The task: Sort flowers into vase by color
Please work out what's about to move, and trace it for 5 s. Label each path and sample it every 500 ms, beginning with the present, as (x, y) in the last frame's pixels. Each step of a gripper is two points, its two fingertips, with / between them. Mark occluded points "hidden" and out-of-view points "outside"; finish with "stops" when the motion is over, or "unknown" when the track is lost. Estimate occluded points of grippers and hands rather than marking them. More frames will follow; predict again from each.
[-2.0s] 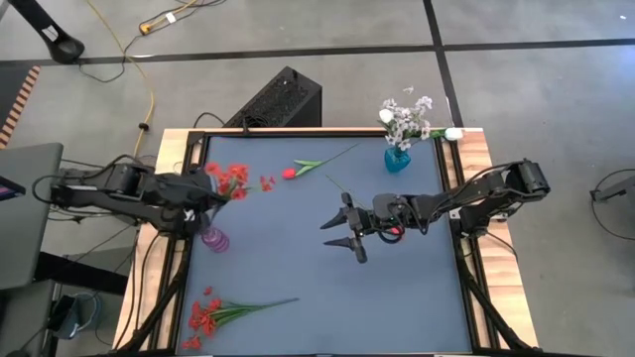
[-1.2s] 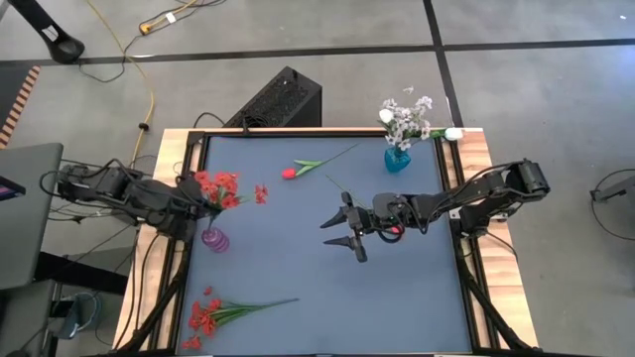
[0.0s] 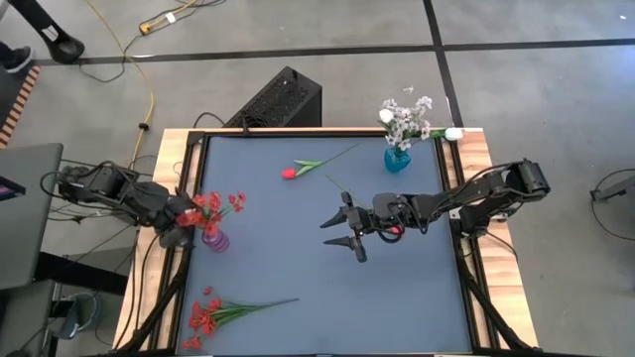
red tulip: (376, 213) (376, 213) (376, 213) (376, 213) (376, 213) (376, 213) (376, 213) (379, 214) (357, 210) (330, 195) (301, 175)
robot's left gripper: (192, 241)/(194, 248) (182, 219)/(179, 224) (185, 142)/(190, 149) (210, 146)/(214, 152) (208, 127)/(212, 131) (212, 134)/(215, 139) (213, 139)/(217, 144) (212, 141)/(216, 146) (215, 145)/(219, 149) (231, 161)/(230, 165) (258, 172)/(257, 176)
robot's right gripper: (323, 243)/(320, 228) (323, 243)/(320, 227) (322, 231)/(320, 217) (342, 215)/(343, 202) (362, 198)/(367, 187) (366, 198)/(372, 188) (360, 210)/(365, 200) (364, 210)/(364, 210) (332, 215)/(332, 215) (316, 210)/(316, 210) (284, 191)/(284, 191)

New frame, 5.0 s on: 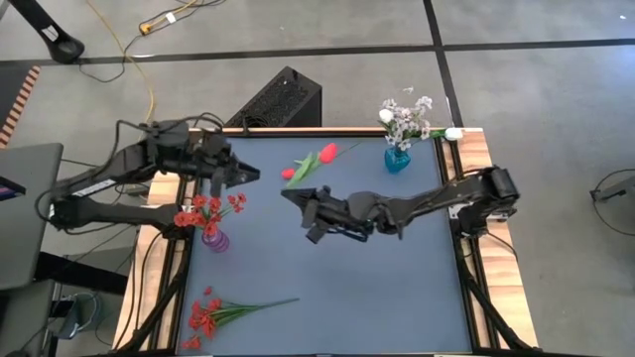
red tulip: (301, 175) (296, 164) (294, 166) (295, 164) (231, 128) (168, 92) (177, 114) (200, 135) (211, 158) (221, 181) (232, 199)
robot's left gripper: (258, 172)/(257, 176) (264, 183)/(264, 188) (262, 190)/(262, 192) (262, 191)/(262, 191) (251, 159)/(251, 159) (184, 130)/(184, 130) (190, 152)/(190, 152) (203, 168)/(203, 168) (192, 157)/(192, 157) (213, 203)/(213, 203) (227, 217)/(227, 217)
robot's right gripper: (284, 191)/(284, 191) (275, 179)/(275, 179) (273, 181)/(273, 181) (274, 183)/(272, 184) (281, 201)/(276, 196) (296, 233)/(290, 223) (296, 247)/(291, 238) (295, 249)/(291, 241) (293, 249)/(288, 240) (286, 253)/(281, 244) (266, 227)/(265, 217)

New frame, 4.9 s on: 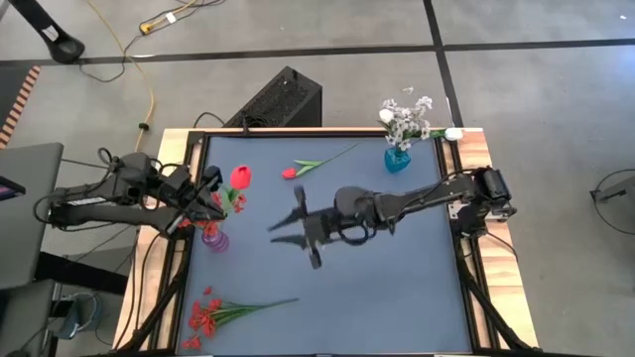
red tulip: (229, 199) (246, 198) (249, 199) (253, 199) (258, 201) (265, 218) (271, 271) (252, 252) (237, 239) (226, 228) (222, 224)
robot's left gripper: (225, 217)/(225, 217) (235, 217)/(235, 217) (237, 217)/(237, 217) (238, 218)/(238, 218) (240, 216)/(240, 216) (238, 213)/(234, 218) (221, 184)/(213, 201) (217, 174)/(213, 190) stops
robot's right gripper: (270, 239)/(268, 228) (253, 220)/(251, 210) (246, 217)/(243, 207) (244, 213)/(242, 203) (244, 212)/(243, 206) (248, 225)/(248, 225) (250, 269)/(250, 269) (231, 245)/(231, 244) (224, 237)/(224, 237) (218, 227)/(218, 227) (218, 228)/(218, 226)

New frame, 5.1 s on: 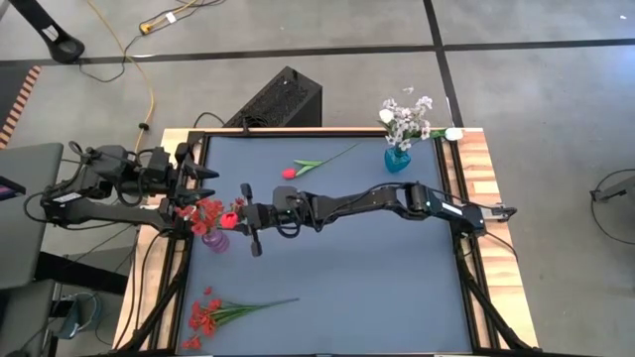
robot's left gripper: (219, 176)/(216, 192) (220, 178)/(217, 193) (220, 178)/(217, 193) (220, 179)/(216, 194) (220, 180)/(217, 195) (221, 183)/(218, 197) (221, 180)/(219, 195) (219, 181)/(215, 197) (220, 175)/(217, 190) (220, 169)/(219, 182) (219, 162)/(219, 174)
robot's right gripper: (217, 227)/(217, 225) (217, 224)/(217, 223) (210, 227)/(210, 226) (211, 232)/(210, 226) (251, 231)/(248, 217) (290, 210)/(288, 200) (302, 194)/(302, 187) (286, 249)/(284, 243) (273, 294)/(270, 286) (281, 307)/(279, 299) (284, 308)/(283, 301)

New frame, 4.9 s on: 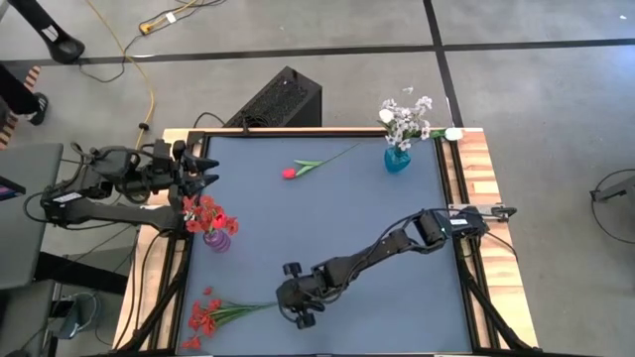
red flower bunch with long leaves: (224, 315) (228, 316) (243, 296) (249, 292) (249, 292) (248, 290) (248, 290) (246, 288) (247, 266) (249, 232) (249, 184)
robot's right gripper: (284, 308)/(282, 300) (284, 301)/(284, 301) (302, 250)/(302, 250) (300, 244)/(299, 239) (284, 276)/(282, 270) (286, 280)/(282, 270) (285, 271)/(281, 259) (286, 272)/(283, 263) (294, 266)/(294, 265) (298, 232)/(298, 231) (286, 185)/(286, 184)

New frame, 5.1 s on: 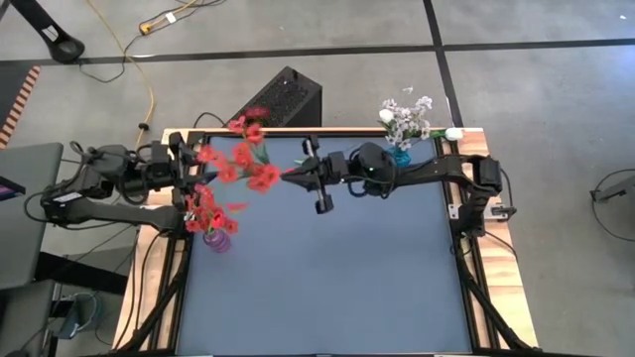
red flower bunch with long leaves: (247, 164) (204, 148) (193, 149) (195, 151) (167, 142) (158, 150) (154, 162) (156, 172) (162, 178) (168, 180) (171, 184)
robot's left gripper: (218, 158)/(220, 173) (231, 161)/(233, 176) (232, 156)/(235, 170) (234, 162)/(234, 163) (200, 149)/(200, 149) (188, 167)/(188, 167) (176, 186)/(176, 186) (183, 196)/(183, 196) (191, 200)/(191, 200) (194, 205)/(194, 205) (193, 208)/(193, 208)
robot's right gripper: (283, 179)/(283, 178) (243, 167)/(243, 166) (237, 169)/(236, 168) (239, 176)/(237, 169) (264, 183)/(253, 175) (266, 196)/(255, 189) (279, 245)/(266, 241) (289, 247)/(276, 245) stops

